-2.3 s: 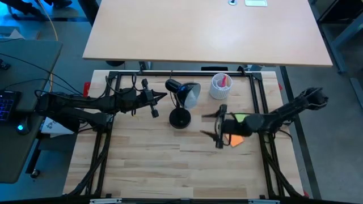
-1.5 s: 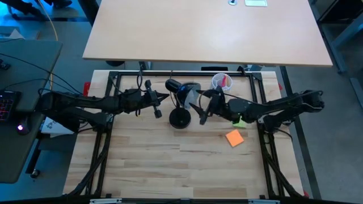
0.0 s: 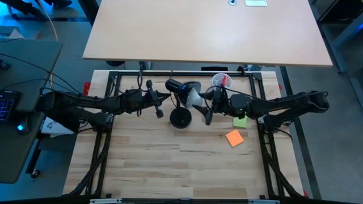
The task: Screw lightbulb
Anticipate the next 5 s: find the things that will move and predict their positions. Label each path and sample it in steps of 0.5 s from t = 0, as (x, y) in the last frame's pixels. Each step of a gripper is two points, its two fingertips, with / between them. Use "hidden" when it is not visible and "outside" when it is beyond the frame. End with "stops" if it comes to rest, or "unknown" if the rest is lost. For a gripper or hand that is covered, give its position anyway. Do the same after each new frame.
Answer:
white lightbulb: (193, 100) (202, 135) (194, 139) (190, 137) (190, 136) (188, 134) (182, 131) (176, 128) (172, 128) (168, 129) (166, 129)
robot's left gripper: (171, 94)/(171, 94) (175, 107)/(175, 107) (175, 125)/(173, 132) (182, 126)/(180, 136) (186, 130)/(183, 141) (186, 133)/(184, 139) (185, 134)/(184, 138) (177, 127)/(177, 132) (156, 127)/(156, 133) stops
robot's right gripper: (192, 105)/(195, 95) (208, 145)/(203, 134) (197, 145)/(190, 136) (195, 141)/(187, 132) (194, 140)/(187, 132) (194, 140)/(187, 131) (192, 142)/(185, 131) (185, 133)/(183, 119) (189, 137)/(192, 123) (169, 132)/(173, 118) (165, 134)/(168, 120)

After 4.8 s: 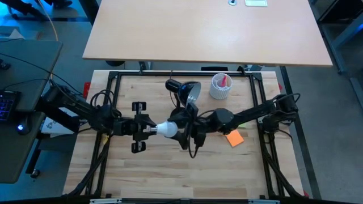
white lightbulb: (166, 129) (166, 126) (178, 118) (198, 108) (198, 106) (192, 106) (189, 102) (187, 99) stops
robot's left gripper: (155, 127)/(155, 133) (157, 125)/(157, 132) (163, 114)/(164, 126) (159, 96)/(164, 105) (163, 78)/(168, 84) (167, 75)/(170, 80) (172, 72)/(172, 75) (178, 74)/(178, 77) (180, 79)/(180, 82) (181, 81)/(181, 84) (182, 83)/(182, 85)
robot's right gripper: (165, 134)/(168, 120) (165, 134)/(167, 122) (174, 122)/(178, 111) (206, 117)/(209, 105) (190, 114)/(194, 103) (194, 108)/(201, 98) (187, 100)/(193, 91) (185, 97)/(190, 89) stops

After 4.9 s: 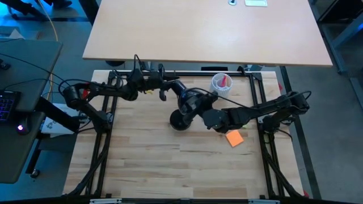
black desk lamp: (185, 104) (179, 103) (178, 103) (178, 103) (178, 103) (182, 103) stops
robot's left gripper: (182, 82)/(182, 85) (184, 89)/(184, 89) (180, 84)/(180, 84) (179, 83)/(179, 83) (180, 83)/(180, 83) (180, 84)/(180, 84) (180, 84)/(180, 84) (180, 85)/(180, 85) (179, 86)/(179, 86) (179, 91)/(179, 91) (170, 85)/(170, 85)
robot's right gripper: (183, 96)/(192, 90) (181, 96)/(188, 92) (178, 95)/(184, 95) (176, 94)/(180, 97) (175, 96)/(181, 97) (179, 95)/(185, 95) (184, 93)/(191, 91) (186, 97)/(194, 92) (194, 104)/(202, 93) (195, 119)/(195, 108) (194, 114)/(195, 104)

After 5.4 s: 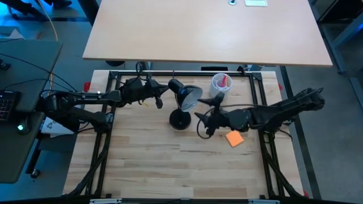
robot's left gripper: (170, 86)/(170, 86) (170, 85)/(171, 85) (168, 77)/(168, 77) (171, 79)/(171, 79) (173, 84)/(173, 84) (173, 83)/(173, 83) (173, 83)/(173, 83) (174, 84)/(174, 84) (174, 84)/(174, 84) (174, 84)/(174, 84) (174, 80)/(174, 80)
robot's right gripper: (195, 112)/(198, 99) (191, 110)/(189, 103) (189, 102)/(187, 97) (188, 101)/(186, 94) (187, 100)/(189, 91) (185, 101)/(191, 89) (184, 98)/(191, 89) (184, 101)/(192, 89) (184, 105)/(191, 92) (191, 109)/(193, 99) (195, 102)/(191, 100)

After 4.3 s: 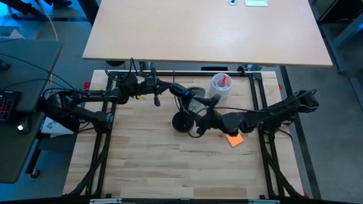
robot's right gripper: (188, 110)/(193, 98) (194, 105)/(191, 101) (194, 101)/(189, 99) (192, 99)/(189, 95) (189, 100)/(188, 93) (186, 99)/(191, 88) (185, 98)/(192, 88) (187, 100)/(195, 87) (192, 100)/(191, 93) (190, 98)/(190, 89) (186, 101)/(190, 90)

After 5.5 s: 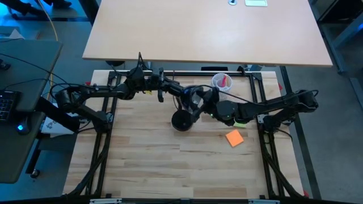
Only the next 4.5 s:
robot's left gripper: (180, 83)/(180, 83) (180, 83)/(180, 83) (180, 83)/(180, 83) (180, 83)/(180, 83) (180, 83)/(180, 83) (180, 83)/(180, 83) (180, 84)/(180, 84) (172, 84)/(172, 84) (173, 99)/(173, 99) (175, 86)/(175, 86)
robot's right gripper: (185, 99)/(192, 91) (186, 102)/(194, 90) (192, 102)/(192, 94) (189, 100)/(187, 94) (186, 100)/(189, 90) (184, 96)/(191, 88) (185, 109)/(191, 97) (193, 114)/(199, 102) (208, 117)/(213, 106) (201, 92)/(208, 85)

